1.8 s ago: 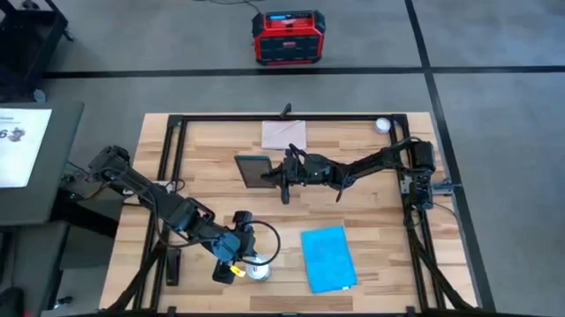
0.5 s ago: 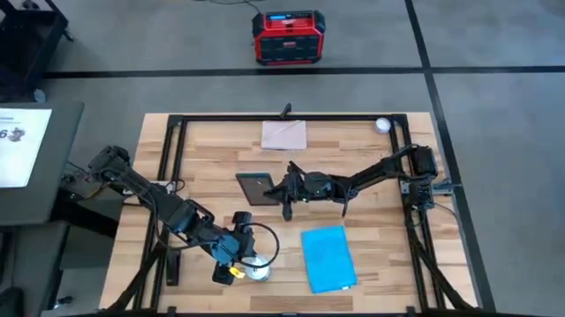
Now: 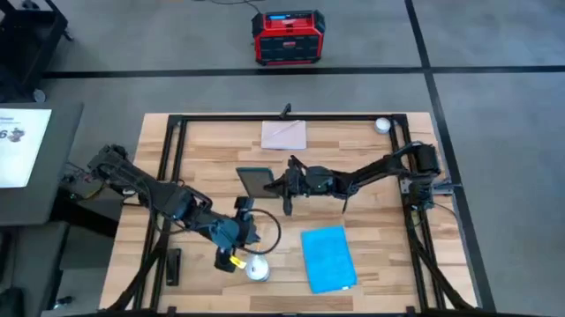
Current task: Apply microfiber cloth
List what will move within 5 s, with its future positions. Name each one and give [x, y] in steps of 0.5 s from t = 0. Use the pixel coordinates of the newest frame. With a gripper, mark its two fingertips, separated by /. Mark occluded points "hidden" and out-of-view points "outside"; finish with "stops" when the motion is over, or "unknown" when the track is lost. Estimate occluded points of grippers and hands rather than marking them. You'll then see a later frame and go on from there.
teal-cased tablet: [258, 182] [303, 143] [325, 151] [324, 155] [322, 158] [322, 160] [322, 160] [322, 161] stops
blue microfiber cloth: [328, 259] [328, 259] [328, 259] [328, 259] [328, 259] [328, 259] [329, 259] [334, 260] [335, 254] [325, 219] [322, 202]
left gripper: [260, 240]/[247, 255] [275, 219]/[264, 234] [305, 218]/[292, 231] [318, 224]/[305, 237] [321, 233]/[308, 246] [322, 240]/[310, 254] [322, 237]/[311, 249] [323, 244]/[316, 251] [323, 243]/[318, 248] [319, 215]/[317, 219] [317, 198]/[316, 201]
right gripper: [263, 188]/[265, 185] [305, 151]/[307, 148] [326, 159]/[328, 157] [326, 163]/[327, 160] [325, 165]/[327, 162] [325, 166]/[327, 164] [325, 167]/[327, 164] [325, 167]/[327, 165] [325, 167]/[327, 165] [324, 169]/[326, 166] [323, 172]/[325, 169]

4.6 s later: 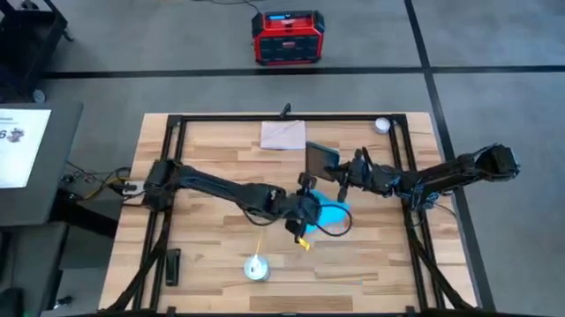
blue microfiber cloth: [323, 210] [322, 200] [320, 189] [320, 181] [320, 179] [321, 178] [324, 180] [321, 181] [318, 181] [317, 180] [316, 177]
left gripper: [318, 208]/[316, 211] [317, 195]/[316, 199] [316, 183]/[316, 186] [316, 174]/[316, 177] [315, 170]/[315, 174] [315, 167]/[315, 170] [315, 165]/[316, 169] [310, 167]/[311, 170] [309, 164]/[310, 167] stops

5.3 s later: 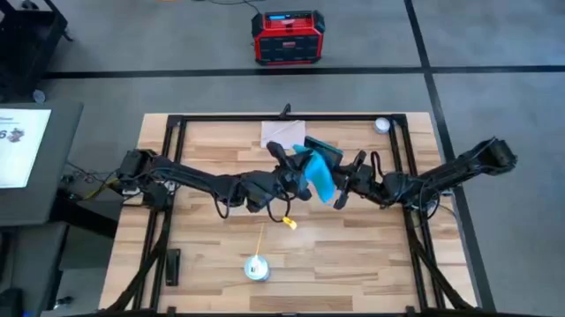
blue microfiber cloth: [315, 172] [316, 177] [318, 174] [318, 172] [314, 182] [310, 197] [308, 218] [299, 221] [295, 213] [295, 206] [295, 203]
left gripper: [312, 153]/[313, 157] [312, 158]/[313, 161] [312, 154]/[313, 157] [309, 152]/[310, 155] [304, 166]/[305, 170] [300, 182]/[301, 185] [297, 204]/[297, 207] [289, 208]/[289, 212] [287, 198]/[288, 206] [285, 179]/[287, 188] [269, 198]/[270, 205]

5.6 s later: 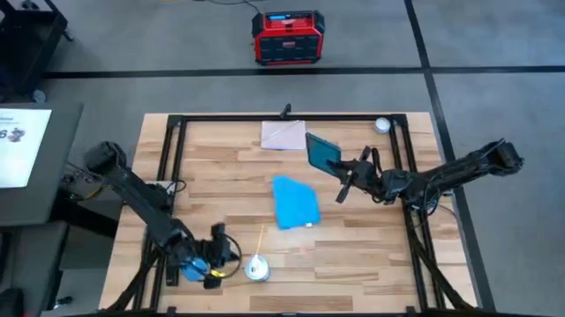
teal-cased tablet: [324, 156] [323, 159] [323, 159] [323, 160] [322, 162] [322, 163] [321, 164] [321, 164] [320, 164] [316, 172] [308, 187]
spray can with straw: [257, 268] [260, 268] [274, 262] [279, 267] [282, 268] [282, 268] [283, 268] [286, 265] [290, 260] stops
left gripper: [240, 255]/[238, 260] [248, 267]/[246, 270] [263, 255]/[262, 259] [267, 265]/[266, 267] [267, 270]/[265, 272] [254, 292]/[252, 294] [269, 286]/[268, 289] [278, 274]/[276, 277] [276, 261]/[274, 264] [263, 242]/[261, 245] [255, 218]/[253, 221]
right gripper: [326, 164]/[328, 161] [325, 166]/[327, 164] [325, 166]/[327, 164] [325, 168]/[327, 165] [325, 170]/[327, 167] [325, 171]/[327, 168] [325, 172]/[327, 169] [325, 172]/[326, 169] [324, 172]/[326, 170] [321, 179]/[322, 176] [312, 192]/[313, 189]

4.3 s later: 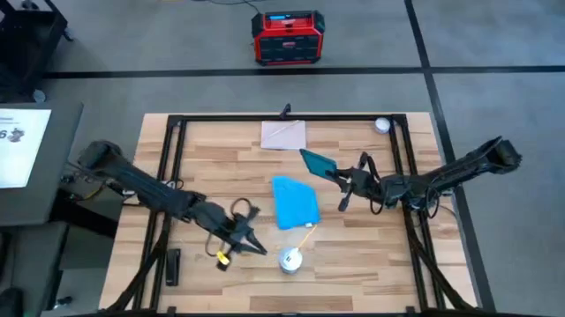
teal-cased tablet: [319, 166] [311, 181] [304, 196] [298, 204] [293, 205] [286, 206] [284, 207] [281, 205] [281, 205] [281, 205] [282, 195]
left gripper: [267, 252]/[265, 254] [258, 228]/[256, 231] [250, 204]/[248, 207] [252, 191]/[250, 193] [261, 187]/[259, 189] [270, 193]/[268, 194] [274, 192]/[271, 194] [274, 190]/[272, 197] [275, 180]/[271, 200] [276, 177]/[271, 200] [278, 165]/[272, 190]
right gripper: [324, 173]/[326, 171] [316, 187]/[317, 184] [307, 201]/[307, 197] [301, 207]/[301, 202] [296, 208]/[296, 204] [288, 209]/[288, 205] [286, 210]/[286, 205] [284, 207]/[284, 203] [284, 208]/[284, 203] [282, 207]/[281, 201] [287, 199]/[285, 188]

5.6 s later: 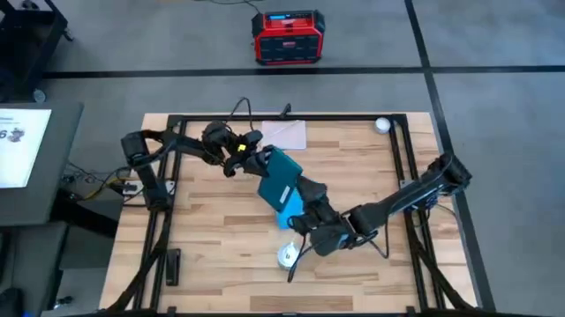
teal-cased tablet: [280, 180] [269, 159] [265, 148] [272, 150] [279, 157] [281, 164] [283, 165] [285, 167] [275, 172] [271, 178] [281, 180]
left gripper: [275, 149]/[268, 176] [256, 133]/[257, 159] [248, 132]/[254, 150] [258, 147]/[261, 152] [266, 155]/[267, 159] [269, 162]/[270, 166] [271, 164]/[271, 168] [272, 166]/[272, 170] [262, 173]/[263, 177] [258, 181]/[259, 184] [268, 183]/[269, 187]
right gripper: [291, 192]/[298, 176] [328, 173]/[341, 157] [345, 168]/[357, 156] [324, 198]/[326, 195] [303, 241]/[304, 238] [300, 253]/[301, 250] [296, 248]/[297, 245] [293, 243]/[294, 241] [290, 238]/[291, 235] [290, 231]/[291, 229] [290, 227]/[291, 225]

